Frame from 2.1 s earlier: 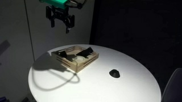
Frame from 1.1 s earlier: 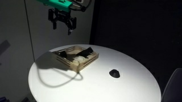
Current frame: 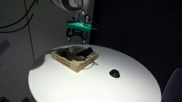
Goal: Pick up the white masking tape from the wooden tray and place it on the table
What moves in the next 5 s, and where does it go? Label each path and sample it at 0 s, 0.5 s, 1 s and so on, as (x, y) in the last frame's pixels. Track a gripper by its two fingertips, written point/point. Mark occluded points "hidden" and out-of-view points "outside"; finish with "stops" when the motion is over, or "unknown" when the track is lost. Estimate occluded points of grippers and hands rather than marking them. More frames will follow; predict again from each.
white masking tape roll: (79, 59) (79, 59) (79, 59) (79, 59) (79, 59) (79, 59) (80, 59) (81, 58) (82, 54) (83, 48) (85, 43)
gripper: (82, 45)/(70, 42) (84, 51)/(73, 50) (82, 55)/(71, 53) (80, 58)/(69, 56) (80, 59)/(69, 58) (81, 60)/(70, 61) (78, 61)/(72, 62) (77, 61)/(74, 61) (78, 58)/(76, 58) (79, 49)/(76, 50) (81, 44)/(78, 44)

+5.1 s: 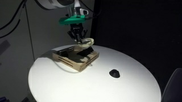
white masking tape roll: (86, 43) (87, 47) (89, 59) (90, 68) (90, 74) (92, 80) (93, 85) (94, 89) stops
gripper: (81, 44)/(78, 44) (82, 47)/(79, 46) (84, 57)/(81, 56) (85, 65)/(83, 63) (86, 71)/(84, 68) (89, 78)/(87, 75) (93, 82)/(85, 72) (94, 68)/(84, 60) (87, 55)/(76, 50) (78, 48)/(68, 43) (79, 45)/(70, 40)

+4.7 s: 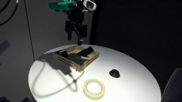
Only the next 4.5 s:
gripper: (79, 45)/(70, 41) (79, 45)/(70, 40) (77, 44)/(71, 40) (75, 43)/(69, 39) (76, 40)/(66, 37) (75, 36)/(65, 33) stops

